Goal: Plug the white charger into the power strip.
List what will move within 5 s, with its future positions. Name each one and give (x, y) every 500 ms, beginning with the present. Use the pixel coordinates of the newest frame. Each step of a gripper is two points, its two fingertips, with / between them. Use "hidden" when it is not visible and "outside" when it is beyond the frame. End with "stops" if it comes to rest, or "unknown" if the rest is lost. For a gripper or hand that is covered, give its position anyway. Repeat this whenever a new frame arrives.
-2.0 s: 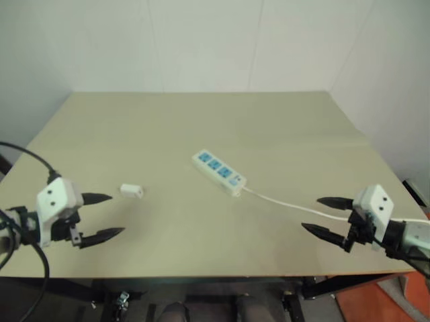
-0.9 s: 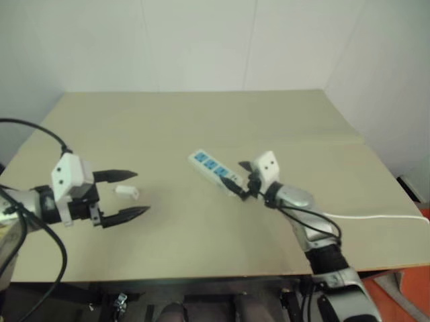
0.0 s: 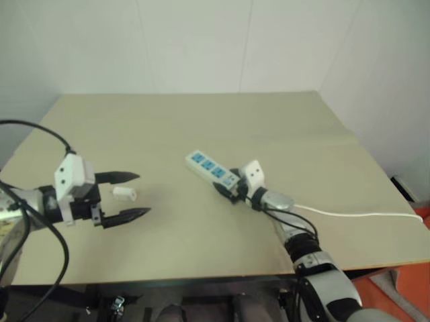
white power strip with blue sockets: (212, 173) (210, 174) (209, 174) (208, 174) (206, 174) (193, 214) (187, 219) (187, 216) (189, 215) stops
left gripper: (140, 176)/(151, 209) (140, 176)/(151, 209) (143, 177)/(152, 210) (143, 178)/(153, 211) (143, 178)/(153, 211) (138, 164)/(139, 198) (122, 173)/(112, 201) (125, 188)/(118, 209) (127, 190)/(121, 210) (132, 190)/(128, 207) (137, 191)/(134, 203)
right gripper: (229, 170)/(212, 182) (227, 171)/(210, 184) (227, 172)/(210, 186) (227, 175)/(210, 187) (225, 176)/(208, 188) (219, 205)/(208, 230) (213, 207)/(204, 233) (213, 206)/(203, 232) (216, 206)/(205, 231) stops

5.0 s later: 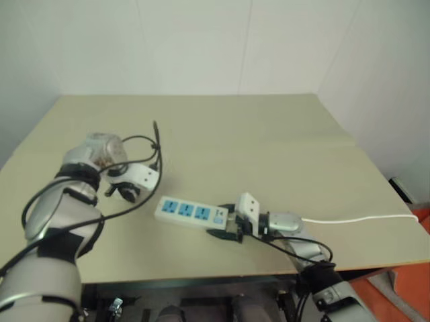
white power strip with blue sockets: (191, 214) (190, 215) (187, 222) (185, 224) stops
white charger: (127, 193) (185, 158) (203, 193) (201, 200) (197, 209) (193, 218) (190, 222) (193, 221) (192, 221) (194, 220) (196, 221)
left gripper: (137, 191)/(134, 203) (198, 150)/(196, 162) (214, 180)/(214, 193) (212, 188)/(211, 200) (208, 197)/(207, 208) (204, 206)/(203, 217) (201, 211)/(200, 221) (203, 209)/(203, 219) (202, 210)/(201, 220) (204, 208)/(204, 218) (206, 210)/(206, 220)
right gripper: (217, 206)/(206, 231) (216, 207)/(206, 233) (213, 211)/(204, 237) (211, 213)/(203, 240) stops

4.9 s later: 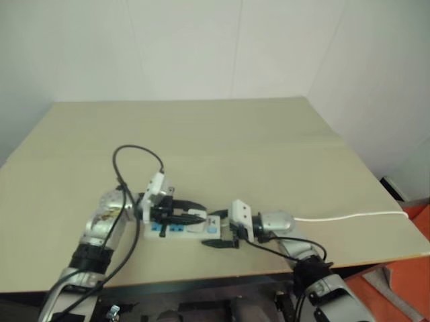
left gripper: (206, 209)/(206, 219) (207, 211)/(207, 222) (205, 214)/(205, 224) (204, 215)/(203, 226) (204, 216)/(202, 228) (196, 216)/(198, 235) (196, 214)/(195, 241) (183, 211)/(181, 241) (154, 209)/(155, 240) (128, 207)/(130, 241) (125, 205)/(127, 239)
right gripper: (208, 214)/(201, 241) (208, 214)/(201, 242) (209, 215)/(201, 242) (209, 215)/(202, 243) (209, 215)/(202, 243) (209, 215)/(202, 243) (210, 215)/(202, 243) (224, 214)/(219, 245) (267, 214)/(260, 243) (301, 213)/(294, 242) (300, 215)/(293, 244)

